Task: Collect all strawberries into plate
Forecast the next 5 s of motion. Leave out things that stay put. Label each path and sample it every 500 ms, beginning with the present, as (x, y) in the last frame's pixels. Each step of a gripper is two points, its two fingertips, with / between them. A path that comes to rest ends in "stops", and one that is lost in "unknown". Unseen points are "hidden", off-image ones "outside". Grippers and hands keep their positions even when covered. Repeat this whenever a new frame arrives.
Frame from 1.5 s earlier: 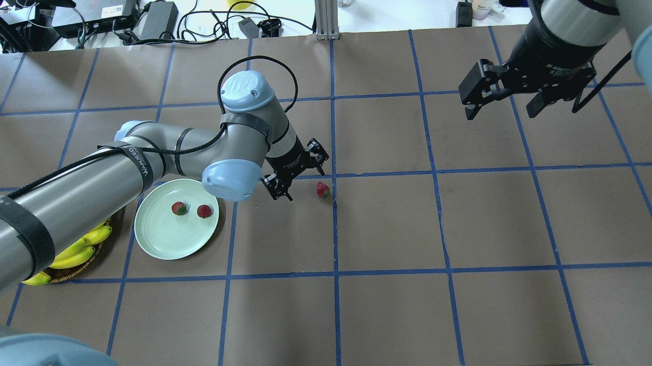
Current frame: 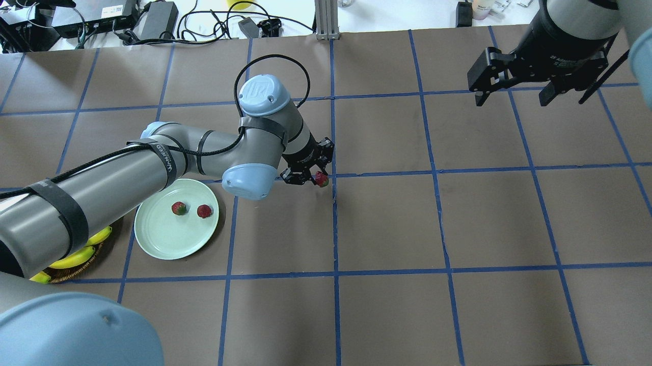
red strawberry: (320, 179) (260, 180) (201, 184) (164, 205) (160, 206) (161, 209) (162, 214) (164, 213) stops
robot's left gripper: (304, 177)/(314, 170) (240, 179)/(251, 174) (181, 191)/(193, 189) (158, 208)/(170, 206) (156, 209)/(168, 207) (155, 208)/(167, 206) (152, 214)/(169, 212) (139, 189)/(179, 184) (147, 139)/(193, 134) (159, 124)/(209, 118) (154, 134)/(206, 129)
robot's right gripper: (480, 101)/(539, 102) (480, 102)/(539, 103) (480, 103)/(538, 104) (461, 107)/(519, 106) (454, 110)/(511, 108) (454, 110)/(511, 108) (455, 109)/(513, 107) (484, 99)/(542, 100) stops

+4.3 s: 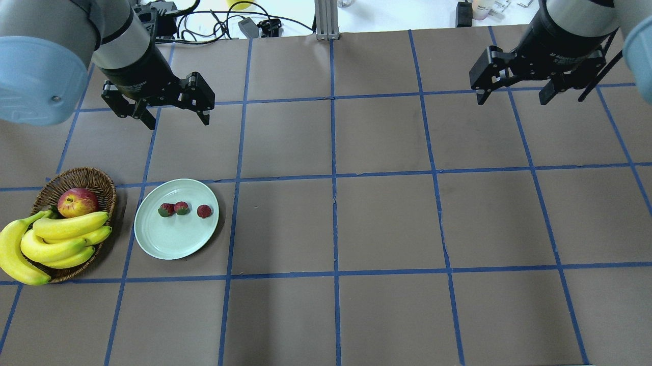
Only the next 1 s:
robot's left gripper: (157, 127)/(206, 122) (159, 127)/(210, 121) (145, 141)/(199, 137)

